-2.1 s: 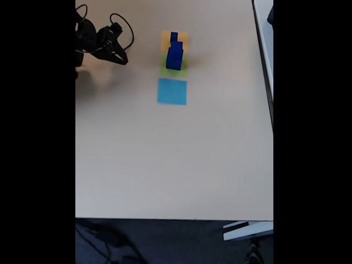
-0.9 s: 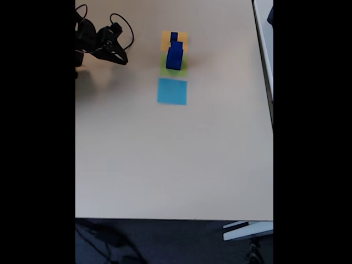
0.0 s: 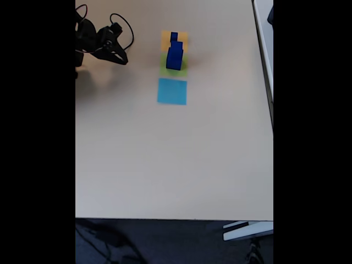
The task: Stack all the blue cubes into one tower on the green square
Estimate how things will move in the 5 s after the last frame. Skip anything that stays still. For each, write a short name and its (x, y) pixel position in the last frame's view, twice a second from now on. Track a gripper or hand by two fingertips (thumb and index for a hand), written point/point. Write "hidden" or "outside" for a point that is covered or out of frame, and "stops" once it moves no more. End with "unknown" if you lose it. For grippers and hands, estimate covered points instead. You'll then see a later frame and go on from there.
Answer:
gripper: (125, 66)/(125, 66) (125, 66)/(125, 66) (125, 66)/(125, 66) (125, 66)/(125, 66) (125, 66)/(125, 66) (125, 66)/(125, 66) (125, 66)/(125, 66) (127, 61)/(127, 61) (131, 55)/(131, 55) (134, 45)/(134, 45) (136, 43)/(136, 43)

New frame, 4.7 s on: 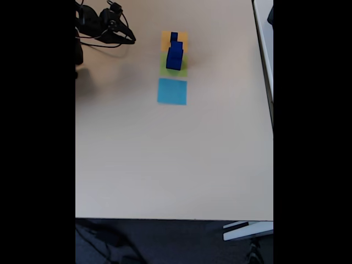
gripper: (135, 43)/(135, 43) (137, 42)/(137, 42) (144, 37)/(144, 37) (151, 37)/(151, 37) (150, 33)/(150, 33) (146, 31)/(146, 31) (142, 31)/(142, 31) (146, 32)/(146, 32) (147, 19)/(147, 19) (161, 14)/(161, 14) (164, 12)/(164, 12)

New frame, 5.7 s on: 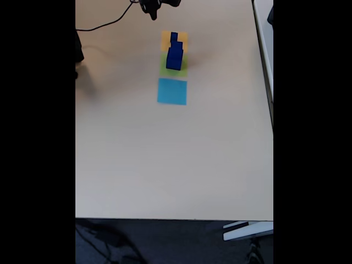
gripper: (156, 20)/(156, 20) (162, 18)/(162, 18) (165, 19)/(165, 19) (171, 18)/(171, 18) (170, 20)/(170, 20) (171, 20)/(171, 20) (163, 27)/(163, 27) (155, 24)/(155, 24) (146, 21)/(146, 21) (132, 24)/(132, 24) (130, 48)/(130, 48)

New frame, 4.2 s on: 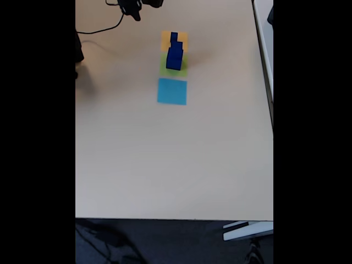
gripper: (141, 20)/(141, 20) (130, 36)/(130, 36) (128, 55)/(128, 55) (122, 65)/(122, 65) stops

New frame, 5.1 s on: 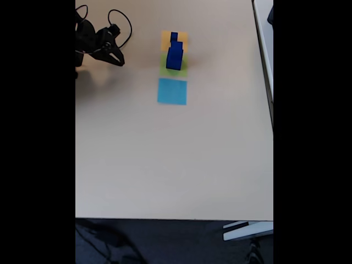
human hand: outside outside outside outside outside outside outside outside (191, 24)/(163, 25) (183, 34)/(163, 36) (179, 34)/(165, 35)

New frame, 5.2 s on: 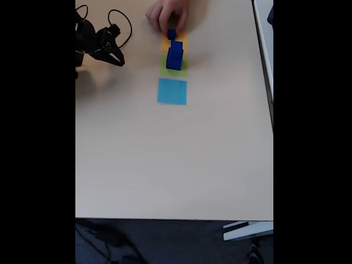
tiny blue cube: (173, 42) (173, 41) (172, 28) (173, 29) (173, 31) stops
human hand: (178, 34)/(166, 35) (179, 40)/(169, 41) (175, 28)/(168, 28) (179, 27)/(168, 25) (183, 27)/(168, 22) (188, 21)/(174, 15) (196, 5)/(188, 2) (184, 19)/(173, 19) (181, 27)/(175, 28) (180, 25)/(174, 26) outside

